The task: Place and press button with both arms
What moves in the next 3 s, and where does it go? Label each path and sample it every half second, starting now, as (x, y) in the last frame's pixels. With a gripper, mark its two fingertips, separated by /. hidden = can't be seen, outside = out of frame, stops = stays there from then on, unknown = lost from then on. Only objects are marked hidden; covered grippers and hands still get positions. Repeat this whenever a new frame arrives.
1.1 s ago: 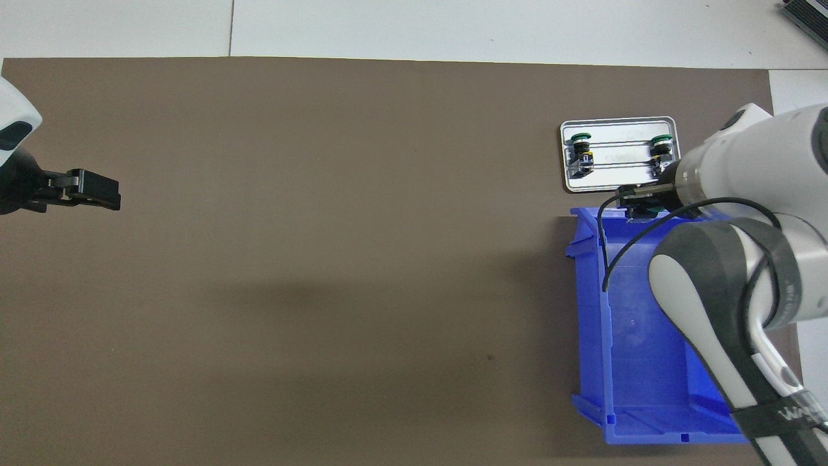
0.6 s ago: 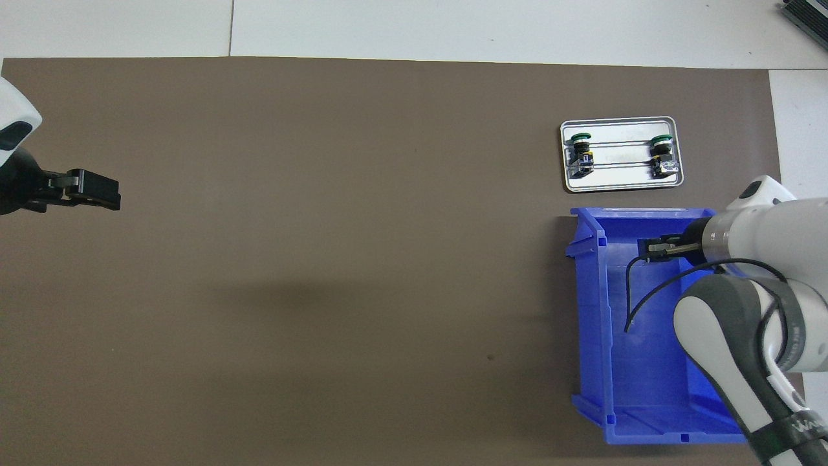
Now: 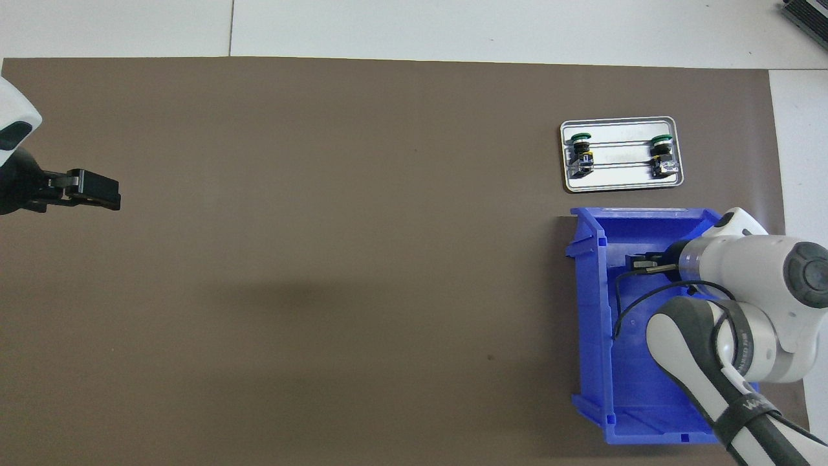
robot's right gripper: (652, 258)/(631, 259) (656, 261)/(624, 263) (681, 249)/(633, 249) (744, 226)/(685, 221) outside/(790, 216) outside/(773, 220) outside/(768, 221)

